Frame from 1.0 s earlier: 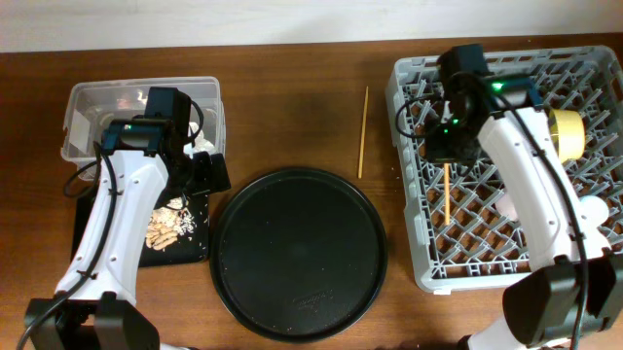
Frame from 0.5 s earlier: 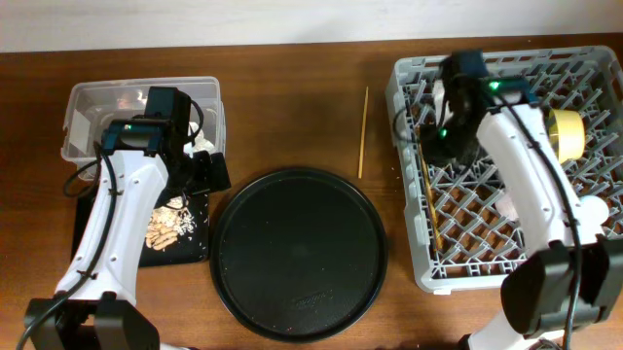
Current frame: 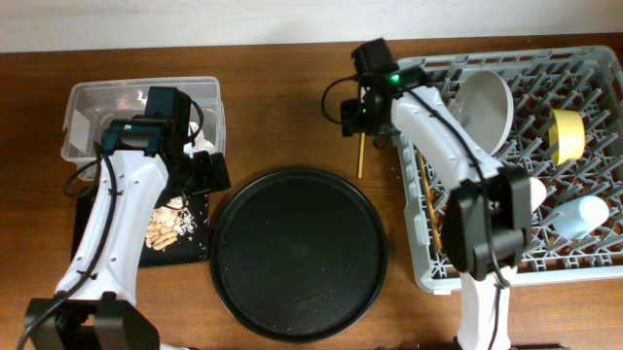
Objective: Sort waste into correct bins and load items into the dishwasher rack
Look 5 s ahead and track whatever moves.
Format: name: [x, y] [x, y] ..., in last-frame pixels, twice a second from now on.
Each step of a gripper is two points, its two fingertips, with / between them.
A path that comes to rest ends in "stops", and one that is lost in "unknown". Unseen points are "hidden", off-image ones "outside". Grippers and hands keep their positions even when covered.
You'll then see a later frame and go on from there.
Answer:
wooden chopstick: [363, 132] [363, 132] [375, 141] [402, 161] [427, 180] stops
robot's left gripper: [172, 199]/[222, 185] [173, 199]/[222, 185] [173, 199]/[222, 185] [173, 199]/[222, 185] [173, 199]/[222, 185] [172, 202]/[222, 189] [156, 234]/[209, 221] [150, 237]/[204, 224] stops
robot's right gripper: [348, 124]/[379, 123] [354, 151]/[372, 151] [378, 169]/[379, 169] [438, 157]/[439, 156] [428, 204]/[438, 203] [422, 176]/[461, 175] [442, 222]/[496, 217] [444, 229]/[498, 223] [435, 218]/[489, 206] [428, 217]/[478, 209] [428, 217]/[478, 209]

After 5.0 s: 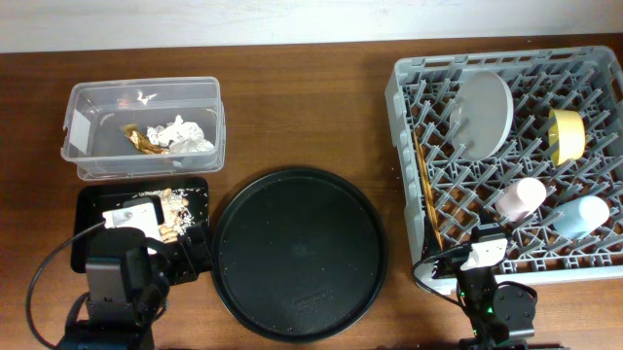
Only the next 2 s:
robot's left gripper: [150, 237]/[204, 225] [160, 225]/[211, 218] [167, 222]/[220, 224] stops

